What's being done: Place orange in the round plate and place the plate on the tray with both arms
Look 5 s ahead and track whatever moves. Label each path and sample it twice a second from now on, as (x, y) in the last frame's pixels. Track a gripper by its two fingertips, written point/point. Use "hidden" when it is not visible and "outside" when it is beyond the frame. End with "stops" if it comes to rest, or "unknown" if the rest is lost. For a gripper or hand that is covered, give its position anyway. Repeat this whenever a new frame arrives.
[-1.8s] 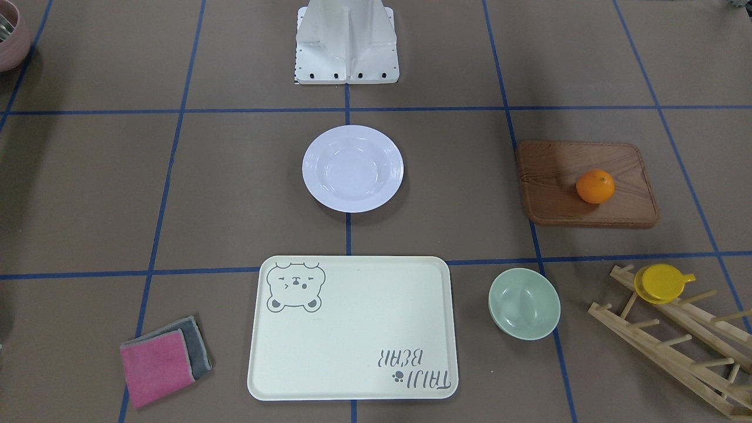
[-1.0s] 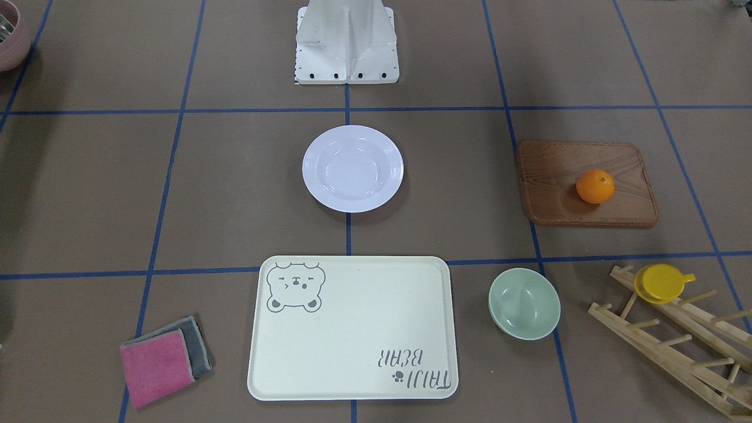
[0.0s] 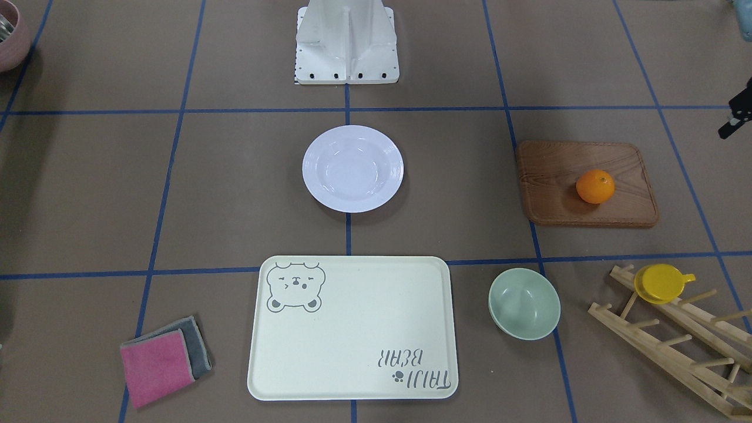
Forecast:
orange: (595, 186) (595, 186) (595, 186) (595, 186) (595, 186) (591, 186) (575, 184) (514, 179) (455, 175) (397, 172) (346, 169)
robot's left gripper: outside/(724, 137) (686, 169)/(643, 155) (643, 172)/(602, 164) (627, 176)/(586, 169) (619, 193)/(579, 187) (612, 194)/(573, 188) (599, 190)/(566, 183) (550, 187)/(514, 182) (452, 177)/(417, 176) (376, 171)/(343, 173) (362, 174)/(330, 176)

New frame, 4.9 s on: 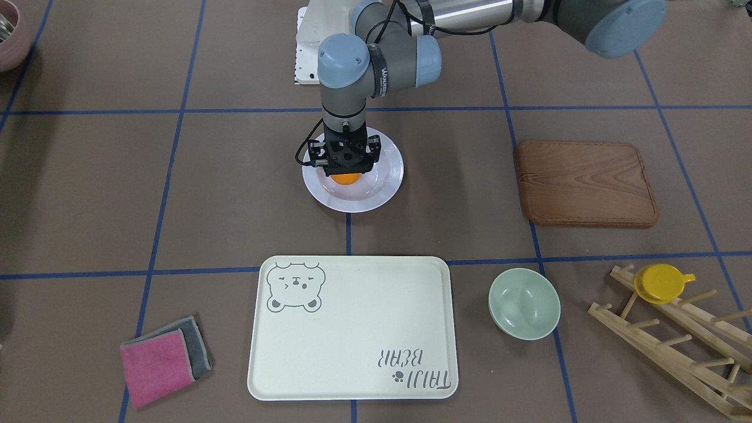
robot's left gripper: (361, 173)/(330, 175) (368, 175)/(330, 175) (422, 166)/(378, 159) (588, 182)/(538, 166) outside/(712, 154) outside outside outside outside stops
robot's right gripper: outside outside outside outside (38, 143)/outside (157, 143)/(125, 154) (238, 125)/(212, 132) (299, 122)/(278, 128) (309, 132)/(289, 135) (322, 143)/(304, 145) (333, 159)/(316, 159)

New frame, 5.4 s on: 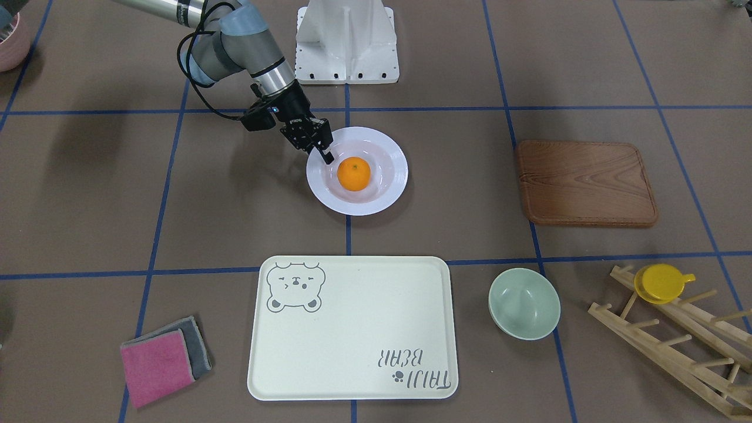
orange: (354, 174) (358, 182) (364, 205) (374, 255) (383, 305) (373, 319) (359, 327) (346, 336) stops
white round plate: (357, 170) (359, 175) (363, 195) (370, 242) (376, 288) (370, 303) (361, 313) (353, 324) stops
robot's right gripper: (331, 163)/(318, 163) (327, 166)/(322, 166) (330, 167)/(329, 168) (335, 185)/(334, 186) (342, 253)/(341, 253) (323, 298)/(322, 297) (322, 274)/(311, 272) (286, 240)/(244, 238) (138, 229)/(83, 239) outside outside

